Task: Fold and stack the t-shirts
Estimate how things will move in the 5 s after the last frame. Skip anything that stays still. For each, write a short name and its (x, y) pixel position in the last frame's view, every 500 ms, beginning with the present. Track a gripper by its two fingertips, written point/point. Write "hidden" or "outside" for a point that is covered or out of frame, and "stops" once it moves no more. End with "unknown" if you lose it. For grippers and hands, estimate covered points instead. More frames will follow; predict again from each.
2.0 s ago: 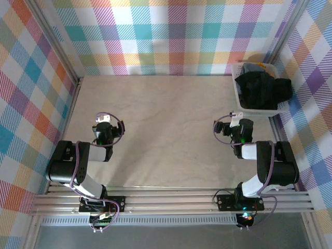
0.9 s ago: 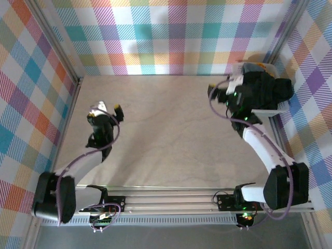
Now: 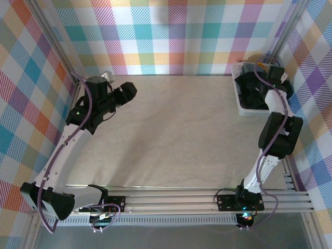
black t-shirt: (263, 89) (242, 62) (188, 94) (150, 136) (150, 136) (153, 136) (158, 137) (160, 137) (161, 137) (163, 137) (167, 120)
robot's left gripper: (122, 95)/(134, 88) (122, 105)/(132, 98) (107, 108)/(122, 98) (123, 136)/(134, 127) (138, 156)/(146, 152) (145, 153)/(156, 147) (154, 164)/(155, 163) (119, 145)/(120, 145) (113, 154)/(113, 153) (116, 152)/(117, 152) (119, 134)/(119, 134)
robot's right gripper: (265, 87)/(266, 87) (250, 46)/(251, 46) (157, 101)/(169, 97) (188, 106)/(198, 108) (180, 129)/(187, 131) (186, 126)/(186, 126) (194, 126)/(194, 126) (215, 120)/(215, 120) (207, 131)/(216, 136) (198, 141)/(204, 147) (199, 118)/(199, 118)

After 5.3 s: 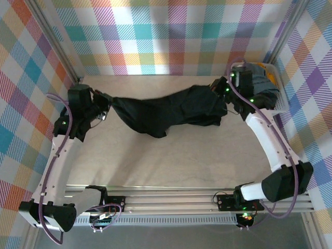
black t-shirt: (170, 109) (165, 107) (164, 108) (167, 115) (169, 118) stops
robot's left gripper: (110, 99)/(110, 98) (72, 76)/(72, 76) (103, 64)/(103, 64) (108, 118)/(113, 107) (105, 131)/(110, 124) (111, 133)/(114, 129) (113, 131)/(114, 131) stops
robot's right gripper: (213, 85)/(213, 85) (241, 75)/(241, 75) (227, 47)/(230, 49) (209, 95)/(216, 101) (215, 126)/(222, 132) (220, 135)/(226, 142) (222, 144)/(227, 151) (224, 138)/(228, 143) (224, 140)/(228, 145) (225, 143)/(227, 145) (227, 142)/(228, 142)

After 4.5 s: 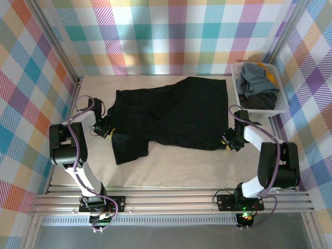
black t-shirt: (169, 118) (169, 117) (169, 116) (169, 116) (169, 116) (169, 116) (169, 116) (167, 95) (162, 91) (159, 85) (164, 57)
robot's left gripper: (113, 131)/(113, 131) (113, 131)/(113, 130) (112, 130)/(113, 130) (112, 131)/(112, 130) (112, 130)/(112, 130) (112, 130)/(112, 130) (113, 129)/(113, 129) (105, 84)/(105, 83) (53, 35)/(53, 34) (81, 32)/(81, 32) (83, 23)/(82, 22)
robot's right gripper: (225, 143)/(227, 145) (227, 142)/(228, 142) (230, 132)/(230, 132) (229, 134)/(233, 138) (226, 138)/(229, 145) (225, 140)/(226, 142) (227, 141)/(227, 141) (237, 88)/(237, 88) (266, 53)/(266, 53) (246, 39)/(246, 40) (251, 26)/(251, 26)

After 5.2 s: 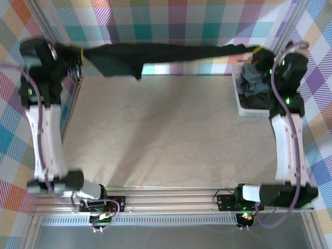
black t-shirt: (156, 56) (163, 120) (161, 131) (163, 127) (164, 123) (166, 119) (167, 120) (169, 121) (170, 121) (170, 116) (169, 111)
robot's left gripper: (81, 50)/(81, 49) (112, 144)/(116, 133) (118, 126)/(121, 120) (127, 124)/(131, 118) (117, 124)/(123, 116) (125, 173)/(132, 168) (127, 175)/(128, 175) (126, 176)/(126, 176) (133, 135)/(133, 135) (128, 109)/(129, 109) (123, 108)/(123, 108)
robot's right gripper: (258, 50)/(258, 50) (234, 128)/(239, 134) (206, 125)/(210, 128) (207, 111)/(212, 114) (212, 111)/(218, 115) (227, 143)/(233, 149) (230, 148)/(234, 153) (232, 150)/(232, 150) (230, 149)/(230, 149) (231, 133)/(231, 133) (230, 129)/(230, 129)

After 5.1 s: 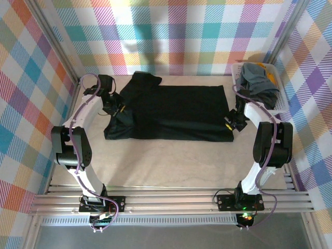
black t-shirt: (169, 110) (169, 110) (169, 109) (169, 109) (169, 109) (169, 110) (167, 119) (165, 131) stops
robot's left gripper: (122, 108)/(122, 108) (122, 111)/(122, 111) (119, 110)/(124, 104) (109, 140)/(116, 129) (111, 140)/(116, 132) (111, 133)/(111, 133) (106, 148)/(107, 148) (97, 161)/(104, 151) (115, 147)/(121, 136) (121, 135)/(122, 133) (128, 124)/(129, 122)
robot's right gripper: (230, 127)/(230, 127) (230, 122)/(230, 122) (227, 116)/(229, 118) (225, 126)/(233, 133) (228, 134)/(233, 142) (230, 135)/(230, 135) (233, 145)/(233, 145) (231, 153)/(236, 159) (208, 134)/(215, 139) stops

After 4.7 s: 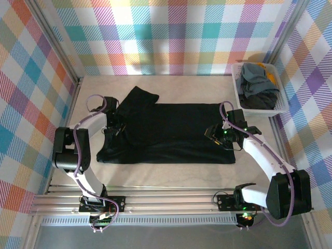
black t-shirt: (165, 131) (165, 131) (165, 131) (165, 131) (166, 131) (166, 130) (164, 132) (159, 135) (154, 139) stops
robot's left gripper: (123, 128)/(124, 128) (128, 123)/(134, 116) (127, 138)/(135, 129) (134, 143)/(136, 140) (145, 128)/(146, 127) (144, 128)/(154, 123) (120, 147)/(122, 145) (104, 159)/(106, 156) (103, 117)/(109, 109) (115, 95)/(122, 89) (121, 93)/(128, 89)
robot's right gripper: (207, 134)/(213, 139) (206, 136)/(213, 140) (204, 134)/(210, 139) (197, 130)/(203, 134) (198, 130)/(203, 135) (199, 132)/(204, 137) (205, 145)/(209, 147) (194, 155)/(199, 157) (195, 124)/(202, 126) (197, 106)/(203, 109) (196, 112)/(202, 115)

